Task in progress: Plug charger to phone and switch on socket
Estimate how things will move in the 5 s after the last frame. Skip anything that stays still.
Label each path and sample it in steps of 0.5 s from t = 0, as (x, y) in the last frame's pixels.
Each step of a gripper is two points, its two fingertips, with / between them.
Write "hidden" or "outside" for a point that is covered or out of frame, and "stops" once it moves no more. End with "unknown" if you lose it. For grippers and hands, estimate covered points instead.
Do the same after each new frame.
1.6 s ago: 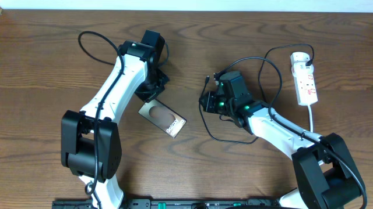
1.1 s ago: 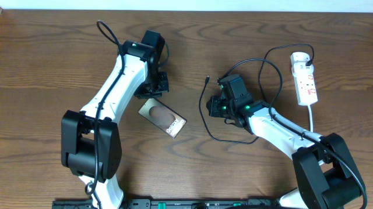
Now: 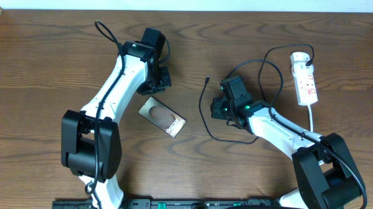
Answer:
Galaxy smartphone: (163, 118) (163, 118) (163, 118) (163, 118) (163, 118) (163, 118) (163, 118) (161, 114) (156, 106) (154, 102) (154, 102)
robot's left gripper: (159, 89)/(160, 89) (157, 96)/(158, 96) (145, 100)/(167, 91) (141, 106)/(162, 93) (143, 116)/(159, 99) (144, 121)/(159, 104) (150, 121)/(165, 106) (151, 119)/(164, 106) (144, 103)/(162, 98) (144, 94)/(162, 96) (147, 92)/(165, 97)
robot's right gripper: (212, 107)/(218, 108) (211, 107)/(219, 108) (206, 106)/(226, 108) (207, 104)/(230, 106) stops

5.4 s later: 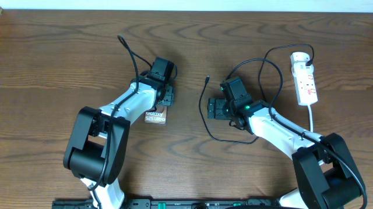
Galaxy smartphone: (157, 103) (159, 103) (161, 107) (163, 110) (165, 109) (167, 107) (166, 107) (166, 108) (166, 107) (168, 105) (169, 103)
robot's left gripper: (149, 94)/(167, 96) (149, 96)/(167, 95) (151, 102)/(169, 99) (153, 108)/(170, 102) (154, 108)/(171, 101) (154, 103)/(176, 93) (154, 104)/(175, 95) (154, 111)/(174, 103) (157, 107)/(173, 101) (157, 107)/(173, 100) (157, 103)/(176, 97)

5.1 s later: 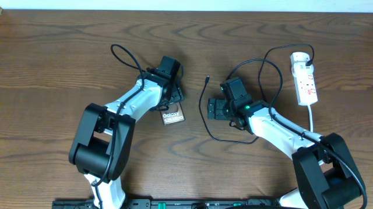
Galaxy smartphone: (169, 103) (168, 103) (168, 104) (167, 104) (167, 106) (167, 110) (167, 110) (167, 110) (167, 111) (166, 114) (167, 115)
robot's left gripper: (156, 103)/(176, 97) (154, 104)/(175, 98) (155, 102)/(176, 96) (157, 100)/(174, 96) (156, 103)/(174, 99) (157, 104)/(174, 100) (157, 104)/(174, 100) (156, 105)/(174, 101) (156, 106)/(173, 102) (155, 110)/(174, 105) (153, 114)/(176, 109)

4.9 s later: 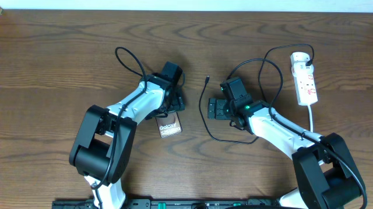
Galaxy smartphone: (167, 115) (167, 115) (167, 115) (167, 115) (167, 115) (167, 115) (169, 112) (170, 109) (173, 106) (180, 102) (181, 97)
robot's left gripper: (153, 112)/(176, 107) (156, 115)/(175, 110) (157, 114)/(174, 110) (157, 114)/(174, 110) (157, 114)/(174, 110) (158, 116)/(175, 111) (159, 111)/(176, 106) (162, 113)/(177, 103) (167, 113)/(177, 97) (181, 112)/(187, 94) (180, 102)/(183, 82)
robot's right gripper: (209, 107)/(233, 109) (209, 107)/(233, 109) (209, 107)/(233, 109) (209, 107)/(233, 109) (209, 107)/(233, 109) (209, 107)/(233, 109) (209, 107)/(233, 109) (202, 106)/(225, 108) stops

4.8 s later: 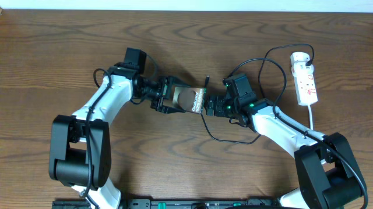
Galaxy smartphone: (182, 98) (179, 96) (175, 94) (173, 93) (177, 96) (182, 98) (187, 95) (193, 82) (199, 70) (202, 63) (199, 59)
robot's left gripper: (185, 107)/(189, 88) (174, 99)/(176, 80) (169, 101)/(172, 82) (172, 102)/(175, 84) (180, 106)/(185, 88) (180, 107)/(185, 88) (183, 95)/(183, 94) (183, 96)/(184, 94) (185, 82)/(191, 72) (187, 71)/(194, 62) (188, 59)/(194, 48)
robot's right gripper: (205, 105)/(226, 107) (207, 92)/(223, 96) (198, 90)/(209, 92) (182, 98)/(194, 98) (183, 97)/(191, 97) (185, 98)/(188, 99) (187, 101)/(187, 101) (193, 92)/(194, 92) (207, 70)/(207, 70) (206, 64)/(206, 64) (201, 62)/(201, 62)

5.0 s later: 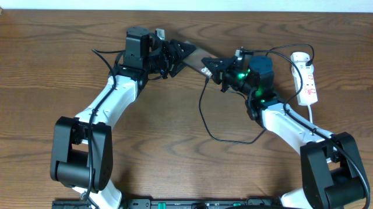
Galaxy smartphone: (199, 59) (196, 54) (196, 52) (196, 53) (198, 57) (192, 61) (186, 66) (174, 63) (160, 59) stops
robot's left gripper: (188, 59)/(194, 48) (192, 45)/(193, 38) (193, 43)/(193, 42) (193, 43)/(193, 42) (194, 49)/(195, 48) (186, 53)/(186, 53) (181, 57)/(181, 56) (162, 48)/(162, 48) (157, 49)/(157, 48) stops
robot's right gripper: (201, 62)/(201, 62) (200, 57)/(200, 57) (200, 56)/(200, 56) (199, 56)/(200, 60) (198, 54)/(202, 72) (208, 55)/(216, 70) (212, 77)/(231, 88) (210, 71)/(234, 76) (196, 75)/(209, 75) (201, 81)/(210, 82) (206, 82)/(206, 82)

